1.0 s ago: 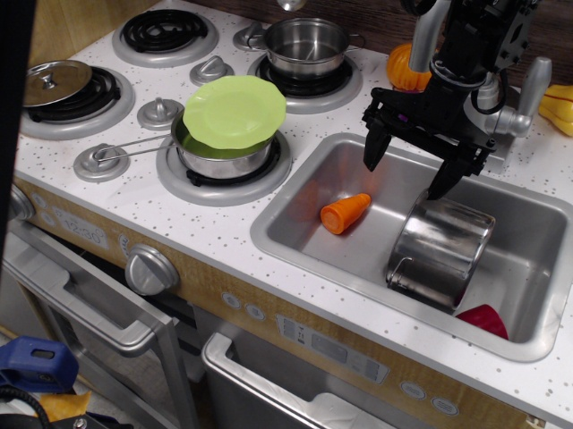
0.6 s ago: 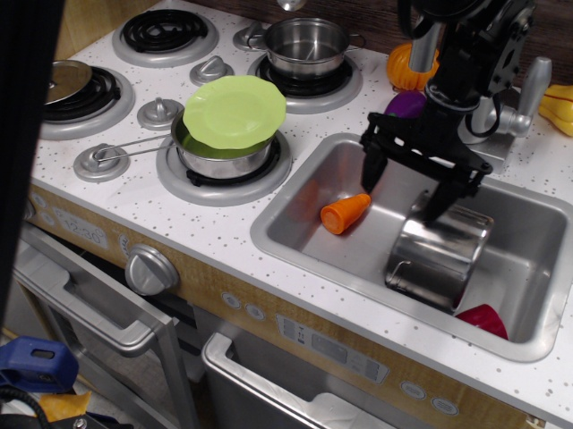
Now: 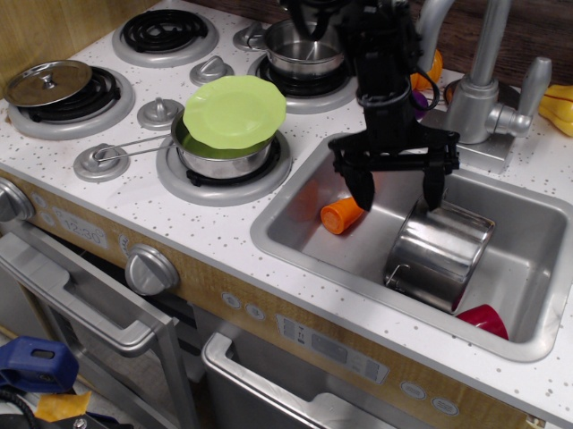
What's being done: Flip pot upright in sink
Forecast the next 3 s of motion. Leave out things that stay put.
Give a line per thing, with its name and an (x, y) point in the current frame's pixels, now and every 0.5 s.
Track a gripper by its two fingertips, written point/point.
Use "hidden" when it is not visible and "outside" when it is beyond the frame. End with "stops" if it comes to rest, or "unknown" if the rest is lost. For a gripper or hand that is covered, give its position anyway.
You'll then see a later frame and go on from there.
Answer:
tall steel pot: (440, 254) (443, 254) (450, 260) (434, 258) (394, 254) (390, 227) (420, 241)
black robot gripper: (366, 209)/(433, 209) (388, 231)/(450, 219) (428, 248)/(489, 225) (437, 238)/(475, 225) (433, 224)/(445, 225) (434, 206)/(445, 210) (447, 219)/(455, 224)

